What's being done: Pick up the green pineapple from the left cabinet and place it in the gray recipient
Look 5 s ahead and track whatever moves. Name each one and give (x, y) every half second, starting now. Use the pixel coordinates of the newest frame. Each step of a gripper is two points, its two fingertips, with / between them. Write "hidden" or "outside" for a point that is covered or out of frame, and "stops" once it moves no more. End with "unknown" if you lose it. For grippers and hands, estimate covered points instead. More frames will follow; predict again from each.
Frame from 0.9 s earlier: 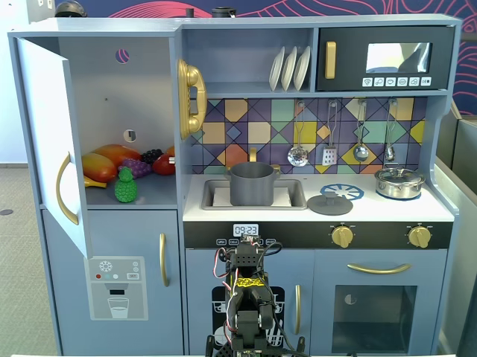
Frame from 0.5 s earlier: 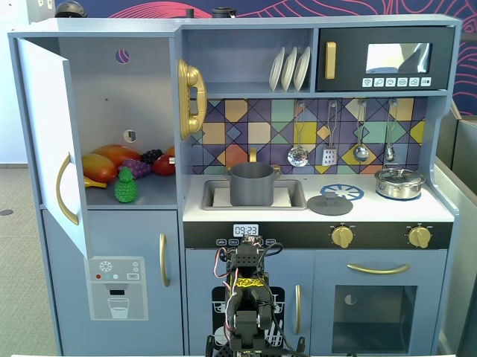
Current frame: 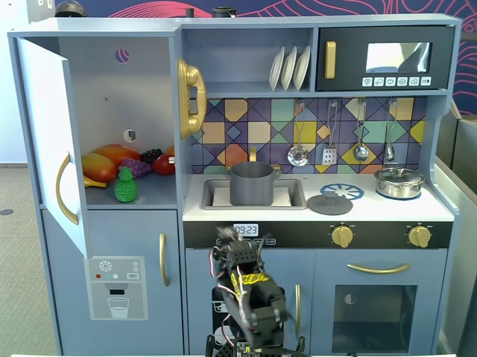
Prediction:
green toy pineapple: (126, 186) (126, 186) (126, 186) (126, 186) (126, 186) (126, 186) (127, 186) (161, 163) (226, 136) hidden hidden
black robot gripper: (219, 239)/(224, 237) (129, 219)/(144, 215) (113, 200)/(145, 187) (110, 197)/(142, 185) (109, 195)/(139, 184) (110, 194)/(136, 184) (112, 193)/(134, 184) (149, 171)/(169, 164) (212, 135)/(236, 135) (241, 144)/(260, 144) (241, 151)/(266, 151)

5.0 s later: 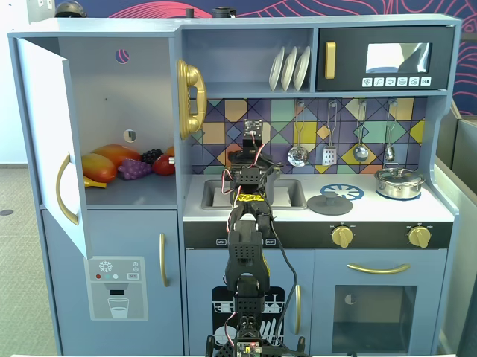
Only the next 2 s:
black robot gripper: (241, 151)/(266, 151) (239, 144)/(256, 146) (242, 207)/(251, 207) (244, 243)/(249, 243) (245, 242)/(250, 242)

